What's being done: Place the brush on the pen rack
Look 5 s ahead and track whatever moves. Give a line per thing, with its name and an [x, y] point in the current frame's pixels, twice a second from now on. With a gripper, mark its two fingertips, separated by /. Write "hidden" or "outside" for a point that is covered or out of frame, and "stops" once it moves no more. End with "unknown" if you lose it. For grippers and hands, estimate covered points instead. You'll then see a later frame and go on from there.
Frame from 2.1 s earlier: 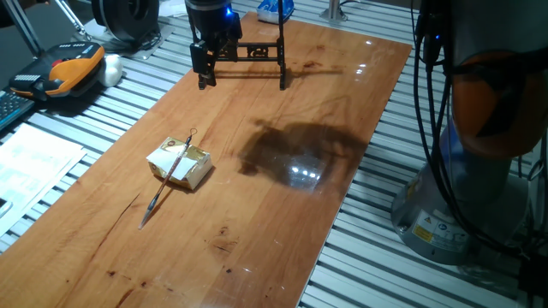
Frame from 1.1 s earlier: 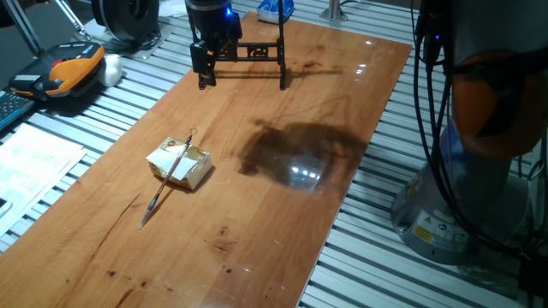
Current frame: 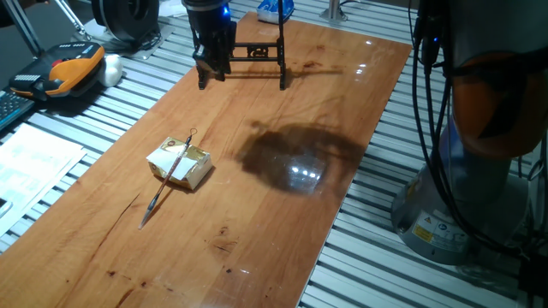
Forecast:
black two-finger gripper: [219, 80]/[223, 80] [222, 78]/[226, 78] [217, 85]/[221, 85] [212, 95]/[216, 94] [209, 104]/[214, 103] [206, 113]/[211, 112] [206, 119]/[211, 118] [206, 123]/[211, 123] [206, 126]/[211, 125] [207, 130]/[211, 129] [208, 133]/[212, 132]

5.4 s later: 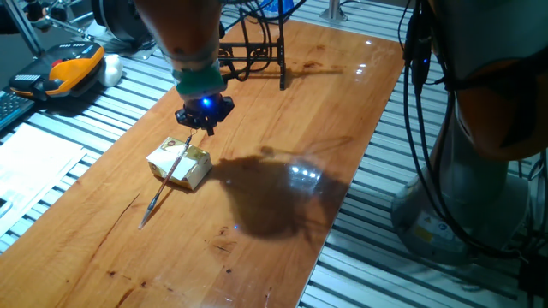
black two-finger gripper: [209, 135]/[213, 134] [209, 136]/[213, 135] [209, 136]/[213, 135] [209, 135]/[213, 134] [208, 136]/[212, 135] [207, 136]/[211, 136] [204, 138]/[209, 137] [201, 141]/[205, 141] [196, 149]/[200, 149] stops

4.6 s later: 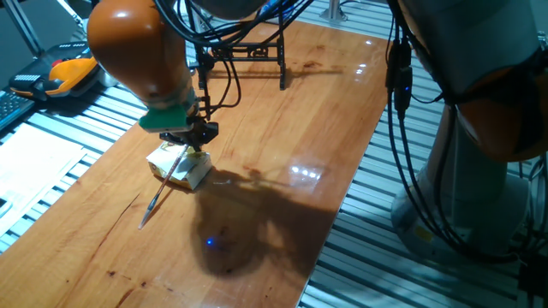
black two-finger gripper: [195, 151]/[200, 151] [195, 151]/[200, 151] [195, 151]/[200, 151] [194, 152]/[198, 152] [191, 153]/[195, 153] [187, 154]/[191, 154] [177, 156]/[182, 156] [170, 157]/[176, 158] [168, 158]/[175, 159] stops

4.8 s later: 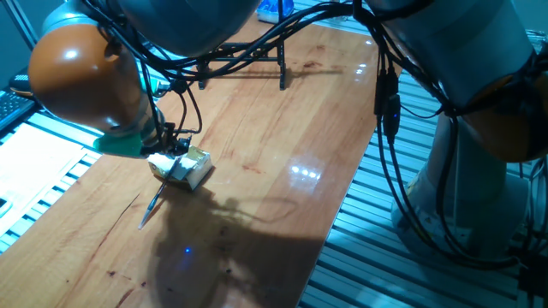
black two-finger gripper: [167, 159]/[176, 162] [166, 161]/[177, 164] [166, 162]/[177, 165] [166, 164]/[178, 168] [167, 166]/[179, 169] [169, 169]/[179, 172] [168, 171]/[178, 174] [168, 172]/[176, 175] [167, 173]/[175, 175] stops

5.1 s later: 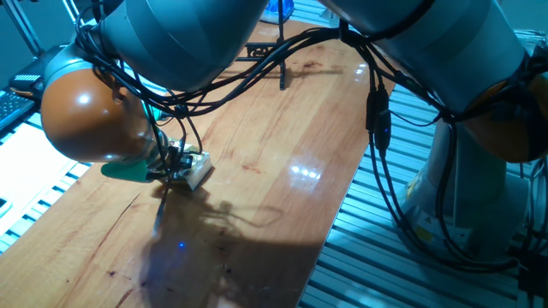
calligraphy brush: [165, 187] [165, 174] [165, 169] [167, 161] [171, 158] [174, 156] [175, 154] [178, 151] stops
black two-finger gripper: [165, 174]/[170, 175] [165, 160]/[170, 161] [165, 155]/[171, 156] [167, 147]/[172, 148] [170, 144]/[176, 145] [172, 142]/[178, 142] [174, 141]/[179, 141] stops

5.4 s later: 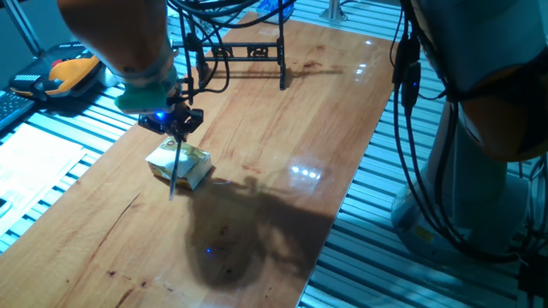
calligraphy brush: [178, 150] [177, 152] [177, 154] [177, 156] [178, 145] [181, 127] [190, 100] [203, 79] [214, 71] [219, 68] [218, 67]
black two-finger gripper: [177, 141]/[182, 141] [177, 141]/[182, 141] [177, 140]/[182, 140] [177, 141]/[182, 141] [178, 131]/[183, 131] [180, 113]/[186, 113] [189, 87]/[194, 87] [200, 67]/[205, 67] [210, 59]/[215, 58] [214, 56]/[219, 55] [213, 55]/[218, 54]

